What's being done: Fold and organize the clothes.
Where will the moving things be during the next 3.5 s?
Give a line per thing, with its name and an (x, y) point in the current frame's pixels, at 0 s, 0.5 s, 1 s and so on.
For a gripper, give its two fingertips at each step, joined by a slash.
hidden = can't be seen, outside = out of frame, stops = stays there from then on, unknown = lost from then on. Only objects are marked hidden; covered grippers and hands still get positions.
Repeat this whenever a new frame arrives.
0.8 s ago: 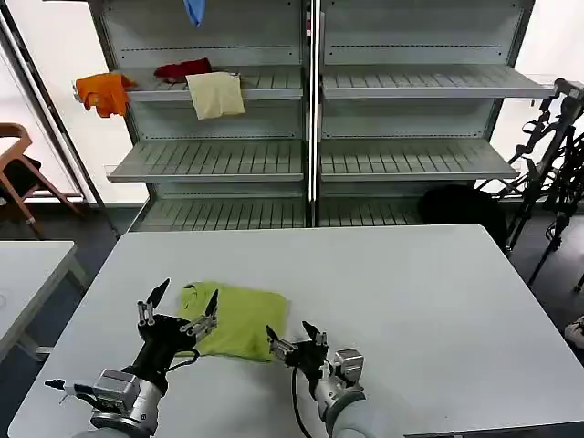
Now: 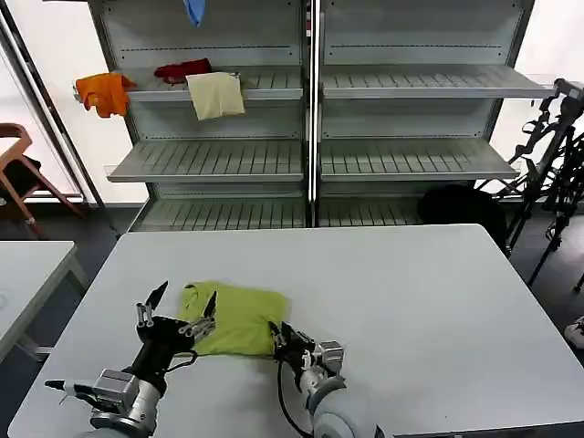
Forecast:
folded lime green shirt: (231, 318) (236, 317) (281, 308) stops
robot's left gripper: (171, 284)/(212, 293) (171, 286)/(213, 294) (174, 287)/(215, 295) (175, 291)/(216, 299) (175, 306)/(216, 313) (166, 315)/(208, 320) (166, 320)/(208, 325) (163, 319)/(205, 324)
robot's right gripper: (277, 322)/(283, 321) (286, 310)/(286, 310) (315, 295)/(345, 293) (351, 283)/(382, 277) (430, 292)/(471, 291) (461, 326)/(509, 327) (461, 334)/(510, 335) (463, 337)/(511, 338)

